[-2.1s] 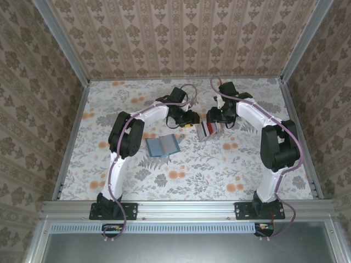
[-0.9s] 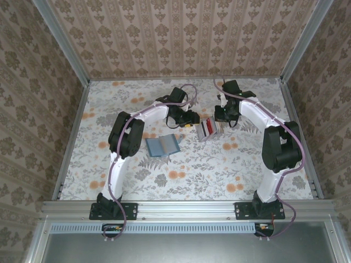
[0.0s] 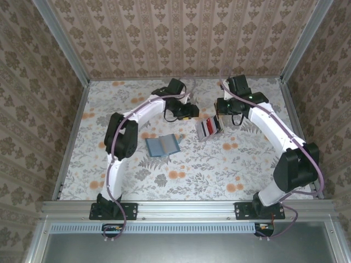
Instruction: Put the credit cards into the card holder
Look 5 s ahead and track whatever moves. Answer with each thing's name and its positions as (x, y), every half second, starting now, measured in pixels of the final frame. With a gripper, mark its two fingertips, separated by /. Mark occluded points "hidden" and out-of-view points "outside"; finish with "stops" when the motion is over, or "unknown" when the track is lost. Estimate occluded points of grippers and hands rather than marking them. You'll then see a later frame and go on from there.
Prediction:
blue card holder: (162, 146) (162, 146) (162, 147) (163, 147) (163, 147) (162, 147) (159, 148) (158, 148) stops
gold card with black stripe: (217, 111) (171, 139) (167, 143) (167, 144) (165, 144) (164, 145) (163, 146) (160, 145) (158, 146) stops
robot's left gripper: (190, 118)/(198, 117) (157, 133)/(164, 131) (148, 149)/(152, 147) (149, 150)/(150, 149) (148, 150)/(149, 149) (147, 150)/(149, 150) (139, 154)/(145, 152) (134, 157)/(140, 155) stops
robot's right gripper: (218, 108)/(219, 108) (172, 137)/(172, 137) (168, 142)/(168, 142) (167, 143)/(167, 143) (165, 142)/(165, 142) (164, 144)/(164, 144) (163, 145)/(163, 145) (161, 145)/(162, 145) (157, 145)/(157, 145) stops

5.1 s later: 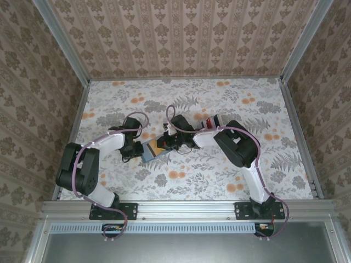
robot's left gripper: (135, 157)/(138, 156) (135, 157)/(138, 156) (135, 156)/(138, 156) (135, 156)/(138, 156) (135, 157)/(138, 156) (135, 157)/(138, 156) (136, 157)/(138, 156) (136, 157)/(138, 156) (136, 156)/(139, 155) (135, 134)/(138, 133) (140, 145)/(141, 145)
robot's right gripper: (156, 147)/(156, 147) (153, 146)/(153, 146) (151, 147)/(153, 148) (154, 147)/(161, 147) (155, 143)/(161, 142) (159, 147)/(162, 146) (155, 146)/(158, 146) (150, 148)/(154, 148) (150, 147)/(157, 145) (163, 149)/(168, 148) (170, 155)/(174, 154)

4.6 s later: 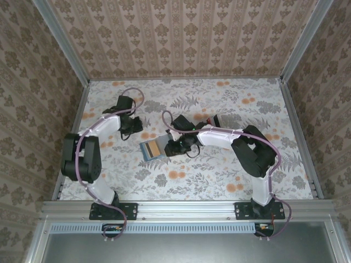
gold card with black stripe: (152, 149) (155, 152) (158, 142) (161, 141) stops
robot's left gripper: (137, 130)/(140, 130) (141, 149)/(142, 149) (153, 157)/(154, 157) (162, 150)/(164, 150) (146, 130)/(151, 129) (174, 123)/(181, 122) (190, 126)/(197, 124) (195, 128)/(202, 127) stops
robot's right gripper: (167, 154)/(171, 154) (168, 152)/(172, 152) (162, 132)/(165, 132) (167, 121)/(171, 121) (183, 113)/(188, 113) (218, 116)/(227, 117) (215, 122)/(224, 124) (209, 119)/(219, 121) (208, 121)/(218, 122) (209, 122)/(218, 123) (211, 121)/(219, 122)

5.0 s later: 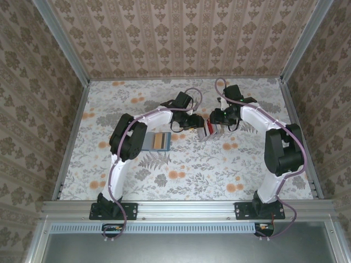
gold credit card: (220, 127) (220, 126) (221, 125) (220, 119) (207, 115) (173, 138) (163, 140) (160, 140) stops
robot's left gripper: (196, 128)/(203, 127) (196, 128)/(203, 127) (196, 128)/(203, 127) (195, 126)/(202, 125) (170, 118)/(177, 117) (136, 140)/(142, 137) (136, 145)/(140, 143) (138, 144)/(139, 144) stops
robot's right gripper: (211, 121)/(219, 122) (214, 121)/(219, 121) (220, 120)/(220, 120) (223, 113)/(224, 113) (204, 111)/(204, 111) (168, 140)/(168, 140) (163, 138)/(163, 138) stops

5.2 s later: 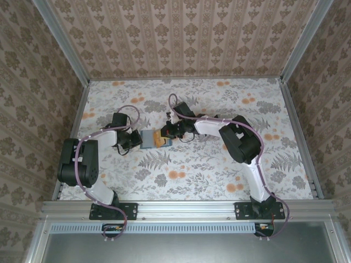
gold credit card: (160, 139) (159, 137) (158, 136) (157, 136) (157, 137) (156, 137) (156, 138) (155, 138) (155, 138) stops

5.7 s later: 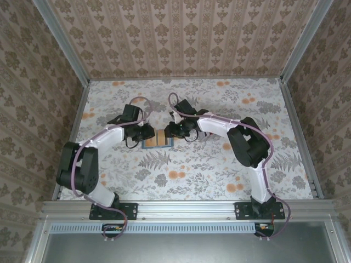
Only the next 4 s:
robot's left gripper: (149, 136)/(153, 135) (153, 140)/(155, 139) (154, 139)/(156, 139) stops

